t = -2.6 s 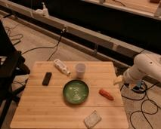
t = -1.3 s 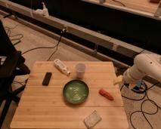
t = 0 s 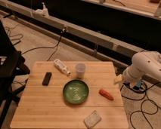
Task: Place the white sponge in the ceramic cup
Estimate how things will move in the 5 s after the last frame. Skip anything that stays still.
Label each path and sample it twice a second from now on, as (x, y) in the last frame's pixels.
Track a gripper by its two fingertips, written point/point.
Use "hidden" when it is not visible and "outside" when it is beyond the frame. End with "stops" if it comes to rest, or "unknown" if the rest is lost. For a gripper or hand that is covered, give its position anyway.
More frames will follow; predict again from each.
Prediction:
white sponge: (93, 119) (93, 119) (93, 119) (93, 119) (93, 119) (93, 119) (93, 120) (94, 120) (95, 120) (93, 112) (91, 100)
robot's right gripper: (116, 84)/(132, 87) (106, 93)/(122, 94) (98, 105)/(113, 104) (97, 107)/(112, 105) (93, 109)/(108, 107) (89, 113)/(103, 111) (87, 116)/(100, 114) (92, 115)/(95, 114) (93, 114)/(94, 114) (95, 108)/(96, 108) (94, 93)/(95, 93)

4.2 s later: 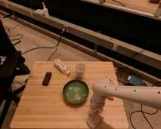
white sponge: (95, 120) (92, 108) (90, 95) (87, 86) (88, 79) (85, 68) (83, 62) (82, 59) (81, 61) (80, 64) (79, 67)
robot's right gripper: (94, 113)/(95, 113) (96, 104)/(97, 104) (89, 81)/(91, 81) (88, 79)/(89, 78) (91, 73)/(92, 73) (88, 62)/(89, 62) (84, 53)/(85, 54) (85, 53)/(86, 53) (82, 55)/(84, 55) (78, 58)/(88, 58) (75, 59)/(88, 61)

